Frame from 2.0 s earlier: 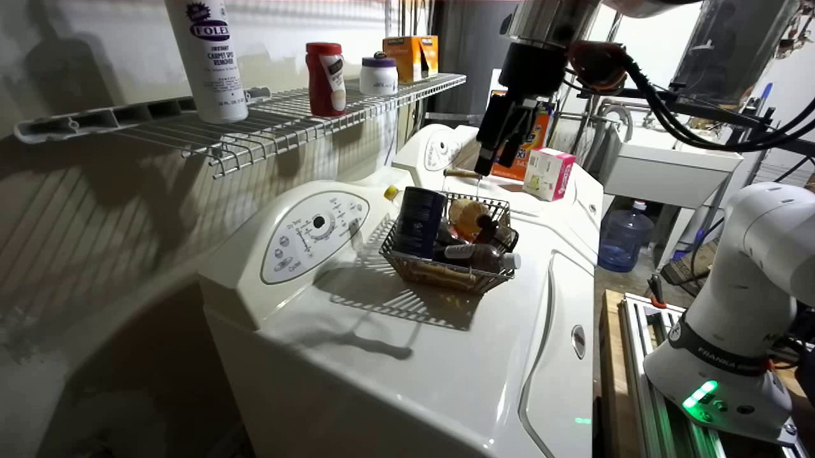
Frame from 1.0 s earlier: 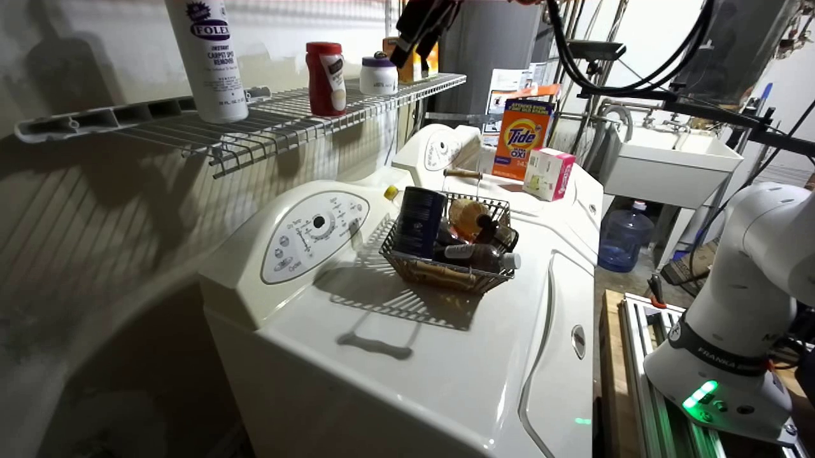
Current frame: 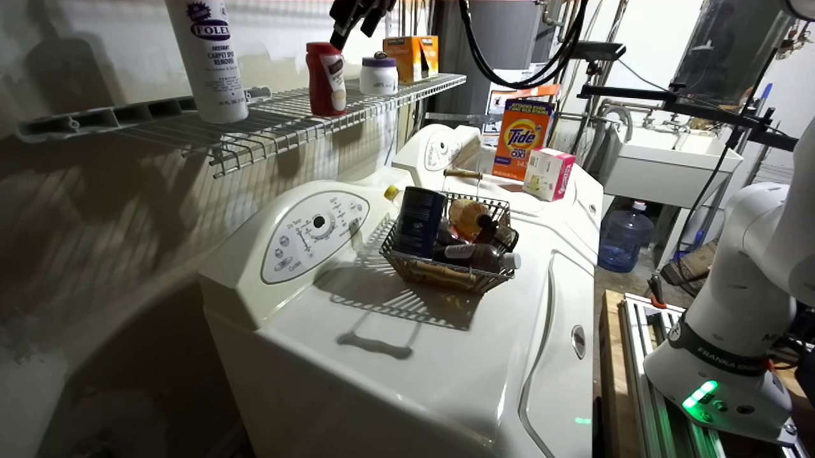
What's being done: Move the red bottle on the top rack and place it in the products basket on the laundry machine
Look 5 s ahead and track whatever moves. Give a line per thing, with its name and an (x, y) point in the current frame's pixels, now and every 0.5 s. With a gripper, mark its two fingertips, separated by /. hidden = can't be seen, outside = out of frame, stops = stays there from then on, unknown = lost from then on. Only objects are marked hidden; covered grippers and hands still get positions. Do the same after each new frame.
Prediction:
red bottle with white label: (326, 79) (326, 79) (326, 79) (326, 79) (326, 79) (325, 79) (325, 79) (329, 72) (345, 62) (370, 62) (386, 79)
gripper: (365, 32)/(337, 44) (368, 36)/(340, 45) (353, 38)/(323, 45) (344, 39)/(314, 45) (344, 49)/(315, 56) (341, 54)/(311, 59) (334, 60)/(309, 64) (337, 58)/(313, 62) (354, 34)/(330, 38) (380, 40)/(359, 45) (393, 56)/(377, 63)

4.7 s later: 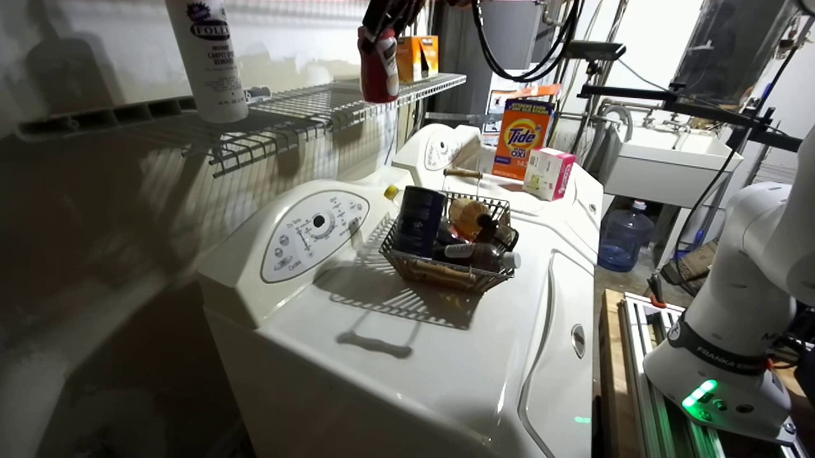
red bottle with white label: (378, 65) (390, 86) (406, 114) (419, 140) (428, 159) (434, 173) (432, 185) (433, 195) (438, 205) (442, 212) (442, 212)
gripper: (387, 44)/(367, 50) (398, 67)/(383, 74) (412, 98)/(398, 105) (426, 122)/(413, 130) (437, 147)/(423, 154) (440, 157)/(426, 164) (437, 166)/(421, 172) (438, 173)/(420, 179) (436, 159)/(416, 166) (453, 141)/(432, 150) (467, 126)/(447, 138)

